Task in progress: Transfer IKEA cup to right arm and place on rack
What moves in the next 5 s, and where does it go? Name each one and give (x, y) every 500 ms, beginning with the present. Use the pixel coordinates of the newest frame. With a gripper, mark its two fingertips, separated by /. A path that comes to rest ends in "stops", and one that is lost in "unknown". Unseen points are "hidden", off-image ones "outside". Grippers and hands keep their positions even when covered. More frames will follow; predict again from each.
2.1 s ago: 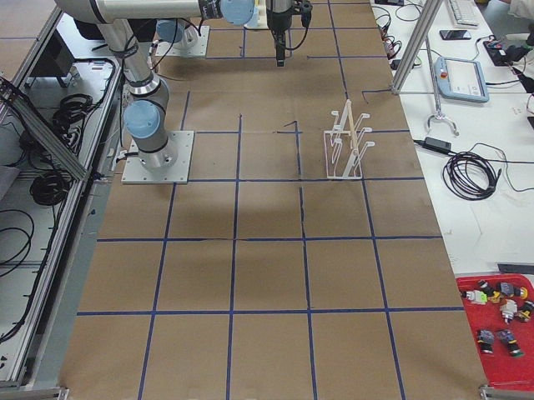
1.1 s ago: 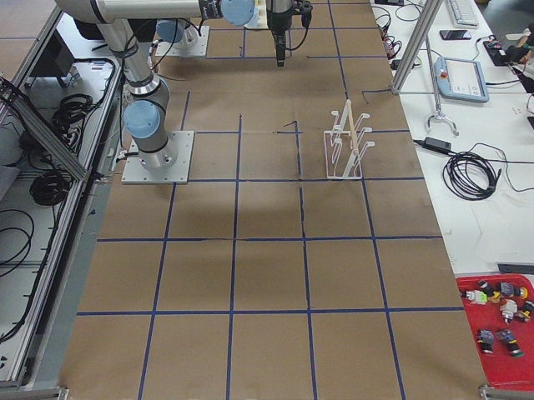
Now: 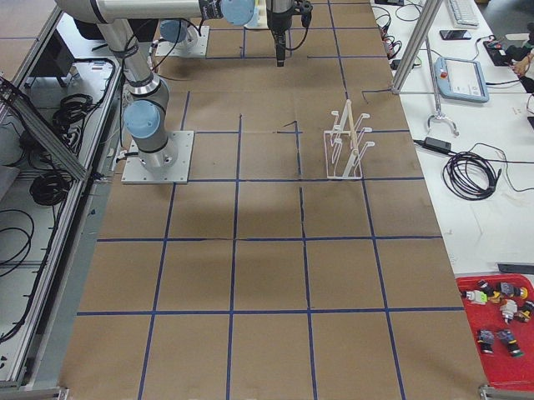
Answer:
robot's left gripper: outside outside outside outside/(283, 2) (283, 5)/(281, 14) (277, 11)/(277, 19) (276, 10)/(275, 18) (276, 14)/(276, 18) (280, 15)/(280, 16) outside outside
robot's right gripper: (280, 49)/(281, 66) (280, 49)/(281, 66) (280, 48)/(281, 66) (280, 48)/(281, 66) (280, 48)/(281, 66) (280, 49)/(281, 66) (280, 49)/(281, 66) (280, 49)/(281, 66) (280, 49)/(281, 66) (283, 48)/(284, 65) (307, 38)/(306, 57)

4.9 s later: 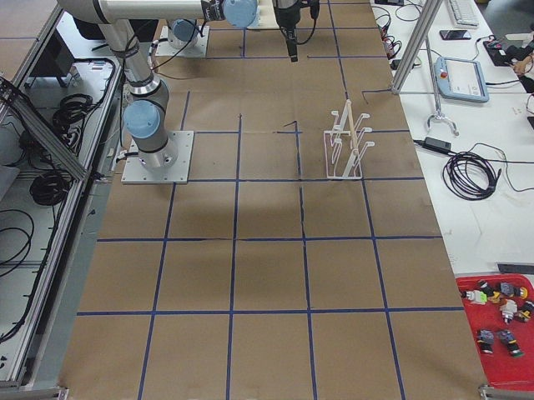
white cup: hidden hidden (335, 3) (332, 13) (327, 25) (321, 33) (315, 42) stops
robot's left gripper: outside outside outside (326, 11)/(326, 11) (316, 26)/(315, 26) (307, 35)/(306, 35) stops
robot's right gripper: (304, 39)/(304, 58) (321, 31)/(313, 52) (325, 24)/(314, 49) (320, 14)/(308, 38) (323, 24)/(309, 46) (323, 34)/(308, 53) (321, 39)/(306, 58) (319, 38)/(305, 57) (319, 36)/(305, 54) (322, 33)/(308, 52) (324, 34)/(309, 52)

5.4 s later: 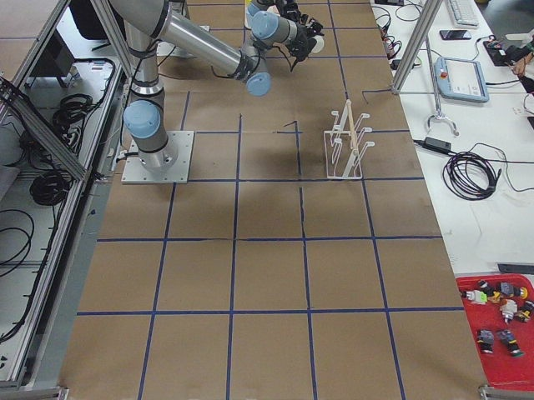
white cup: (315, 42) (315, 42) (315, 42) (316, 43) (327, 44) (341, 52) (361, 68) (371, 81) (371, 92) (371, 103) (370, 112)
robot's left gripper: (304, 37)/(303, 37) (304, 37)/(303, 37) (310, 36)/(299, 36) (312, 27)/(294, 28) (315, 16)/(298, 17) (336, 9)/(326, 12) (333, 14)/(332, 22) (307, 5)/(306, 15) outside outside outside
robot's right gripper: (323, 35)/(311, 51) (322, 35)/(311, 49) (322, 35)/(311, 49) (323, 35)/(312, 49) (334, 35)/(324, 50) (349, 47)/(344, 65) (366, 65)/(366, 82) (385, 80)/(388, 95) (383, 92)/(386, 105) (377, 100)/(379, 114) (375, 104)/(377, 118)

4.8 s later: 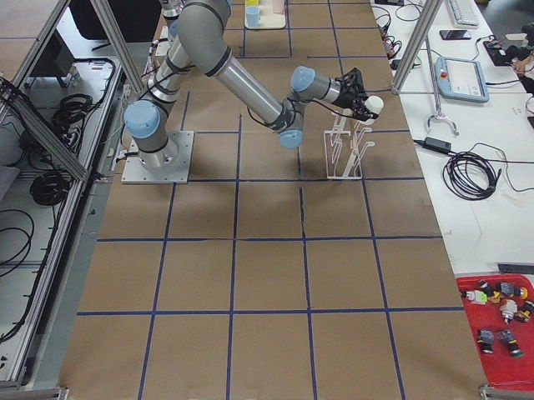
white cup: (371, 109) (368, 117) (365, 124) stops
light blue cup: (252, 16) (252, 16) (252, 16) (252, 16) (252, 16) (253, 15) (257, 9) (261, 4) hidden hidden hidden
robot's left gripper: outside outside outside/(252, 1) (256, 6)/(255, 14) (254, 14)/(253, 22) (254, 14)/(253, 22) (254, 17)/(253, 19) (258, 10)/(258, 10) outside outside outside
robot's right gripper: (375, 103)/(378, 117) (375, 104)/(377, 118) (373, 100)/(375, 120) (375, 95)/(377, 115) (374, 70)/(379, 90) (355, 34)/(364, 54) (343, 24)/(341, 50) (336, 14)/(329, 40) (336, 15)/(327, 40) stops

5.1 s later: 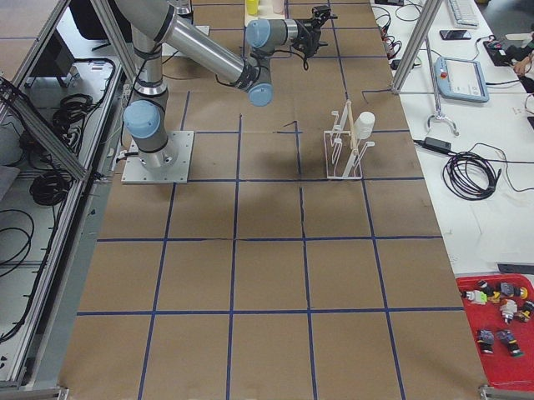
robot's left gripper: outside (330, 1)/(330, 1) (317, 26)/(317, 26) (312, 36)/(311, 36) (310, 36)/(310, 36) (309, 37)/(309, 37) (309, 37)/(309, 37) (309, 37)/(309, 37) (309, 37)/(309, 37) (309, 37)/(309, 37) (315, 34)/(302, 35)
robot's right gripper: (337, 19)/(328, 43) (337, 20)/(328, 43) (338, 29)/(329, 51) (339, 33)/(328, 54) (338, 37)/(327, 57) (338, 37)/(327, 58) (335, 34)/(323, 55) (332, 32)/(321, 53) (331, 33)/(321, 51) stops

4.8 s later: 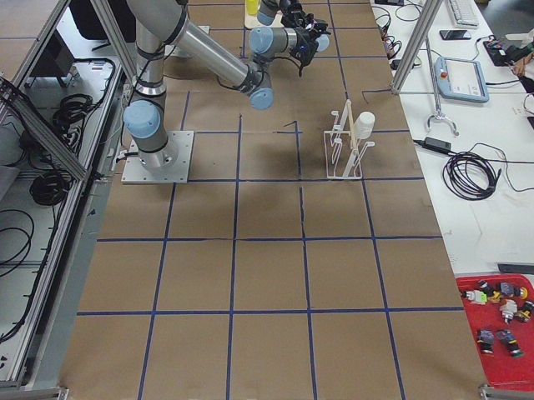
light blue cup: (320, 42) (327, 46) (334, 51) (345, 63) (361, 85) (374, 105) (381, 119) (383, 129) (378, 134) (374, 142) (369, 150)
robot's left gripper: (312, 36)/(306, 36) (317, 31)/(299, 32) (317, 17)/(299, 17) (325, 8)/(310, 10) (331, 19)/(327, 23) (322, 28)/(323, 36) (309, 5)/(309, 15) outside/(288, 0) stops
robot's right gripper: (331, 34)/(323, 49) (331, 34)/(323, 48) (339, 36)/(333, 52) (353, 54)/(352, 72) (366, 80)/(371, 94) (383, 102)/(389, 114) (394, 119)/(399, 132) (392, 126)/(397, 138) (386, 130)/(390, 142) (382, 129)/(388, 146) (382, 125)/(388, 144)

